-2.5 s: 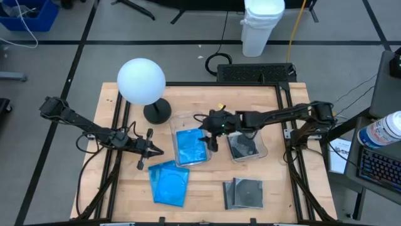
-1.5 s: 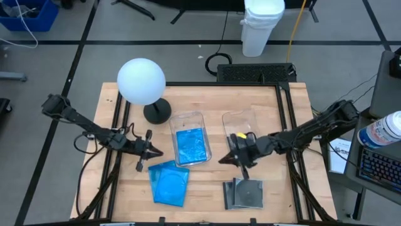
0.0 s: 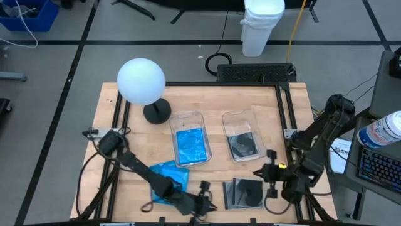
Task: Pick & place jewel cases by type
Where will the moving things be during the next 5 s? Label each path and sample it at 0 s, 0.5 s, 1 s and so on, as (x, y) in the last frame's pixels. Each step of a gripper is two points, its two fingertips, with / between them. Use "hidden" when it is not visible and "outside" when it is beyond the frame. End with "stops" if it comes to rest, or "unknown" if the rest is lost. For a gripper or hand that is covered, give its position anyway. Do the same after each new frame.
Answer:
robot's left gripper: (219, 208)/(218, 209) (230, 198)/(229, 199) (226, 199)/(226, 201) (226, 199)/(226, 200) (227, 203)/(226, 205) (226, 207)/(225, 209) (227, 204)/(226, 206) (227, 205)/(227, 206) (230, 202)/(229, 204) (232, 197)/(231, 198) (231, 193)/(230, 195)
robot's right gripper: (253, 174)/(253, 174) (264, 178)/(264, 178) (271, 164)/(271, 164) (265, 173)/(265, 173) (266, 178)/(268, 173) (262, 179)/(264, 175) (261, 182)/(263, 178) (262, 187)/(264, 183) (261, 186)/(262, 182) (260, 184)/(261, 180) (257, 178)/(259, 174)

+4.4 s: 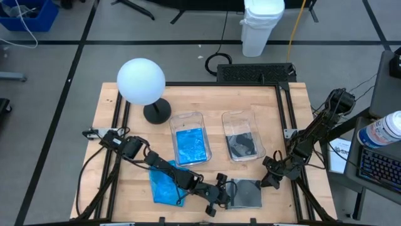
robot's left gripper: (231, 198)/(231, 199) (231, 194)/(231, 195) (232, 192)/(232, 193) (232, 192)/(232, 193) (233, 192)/(232, 193) (231, 192)/(231, 194) (232, 208)/(232, 209) (232, 207)/(231, 209) (232, 207)/(232, 208) (232, 208)/(232, 210) (232, 210)/(231, 211)
robot's right gripper: (260, 185)/(261, 181) (258, 178)/(259, 175) (259, 182)/(260, 178) (262, 185)/(263, 182) (262, 183)/(262, 182) (261, 183)/(261, 182) (266, 187)/(266, 186) (269, 188)/(269, 186) (266, 189)/(268, 184) (264, 193)/(266, 188) (260, 190)/(263, 185)

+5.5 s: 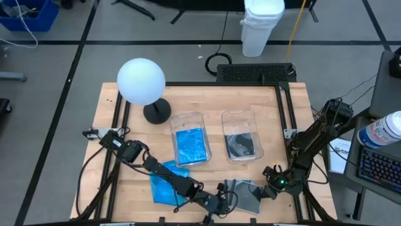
black jewel case: (247, 197) (246, 196) (246, 191) (247, 186) (246, 181) (245, 178) (244, 176) (243, 182) (243, 168) (244, 150) (244, 135)
black jewel case: (239, 194) (239, 193) (242, 190) (243, 185) (242, 182) (239, 179) stops
robot's left gripper: (230, 210)/(229, 212) (229, 208)/(228, 210) (230, 204)/(229, 205) (232, 199)/(231, 200) (234, 197)/(233, 198) (234, 196)/(233, 198) (219, 211)/(218, 212) (214, 211)/(213, 212) (211, 209)/(210, 211) (209, 210)/(208, 211) (211, 202)/(210, 203)
robot's right gripper: (261, 187)/(263, 183) (259, 183)/(261, 179) (258, 182)/(261, 177) (257, 181)/(260, 177) (256, 176)/(257, 174) (256, 177)/(256, 176) (254, 184)/(254, 183) (253, 188)/(253, 187) (250, 174)/(250, 172) (253, 144)/(253, 142) (256, 141)/(256, 140)

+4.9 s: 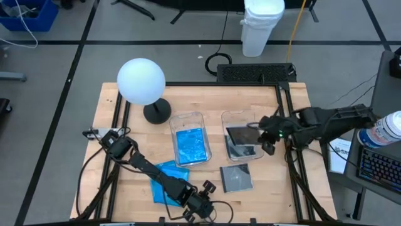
black jewel case: (244, 136) (241, 135) (239, 134) (236, 134) (235, 138) (235, 142) (236, 143) stops
clear plastic container: (242, 135) (241, 135) (240, 135) (239, 136) (236, 136) (234, 137) (238, 136) stops
robot's left gripper: (210, 204)/(209, 205) (212, 201)/(211, 202) (211, 202)/(210, 203) (209, 202)/(208, 203) (208, 202)/(207, 203) (208, 202)/(207, 203) (209, 202)/(208, 203) (210, 201)/(210, 202) (211, 201)/(210, 202) (207, 189)/(207, 190) (168, 207)/(168, 207)
robot's right gripper: (257, 140)/(257, 139) (251, 141)/(251, 140) (246, 137)/(246, 136) (243, 140)/(244, 139) (244, 150)/(245, 149) (243, 150)/(245, 149) (243, 150)/(247, 149) (245, 146)/(249, 144) (243, 142)/(246, 137) (234, 149)/(234, 149) (236, 182)/(236, 182)

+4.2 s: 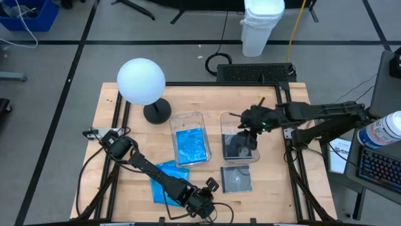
robot's left gripper: (214, 197)/(213, 198) (192, 195)/(192, 195) (158, 202)/(158, 202) (155, 184)/(155, 184) (153, 178)/(152, 178) (149, 183)/(149, 183) (143, 185)/(143, 185) (142, 188)/(141, 188) (145, 185)/(145, 186) (147, 186)/(146, 188) (150, 193)/(149, 195)
robot's right gripper: (237, 134)/(238, 129) (235, 171)/(235, 170) (227, 178)/(227, 178) (206, 183)/(206, 182) (196, 177)/(196, 177) (185, 206)/(185, 206) (178, 216)/(178, 216) (175, 210)/(176, 200) (183, 220)/(181, 208) (185, 203)/(185, 192) (187, 202)/(184, 193)

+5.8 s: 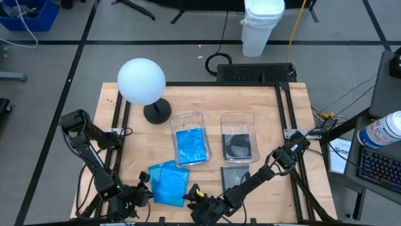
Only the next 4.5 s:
robot's left gripper: (154, 195)/(154, 197) (154, 195)/(153, 197) (152, 199)/(151, 201) (150, 197)/(149, 199) (156, 189)/(155, 191) (159, 186)/(159, 188) (161, 185)/(161, 187) (161, 184)/(161, 186) (160, 183)/(160, 185) (156, 180)/(155, 181)
robot's right gripper: (187, 205)/(184, 198) (186, 207)/(182, 200) (187, 206)/(184, 199) (189, 208)/(186, 200) (189, 210)/(186, 202) (195, 211)/(190, 203) (195, 211)/(191, 204) (189, 207)/(186, 199) (186, 204)/(184, 195) (186, 201)/(185, 192)

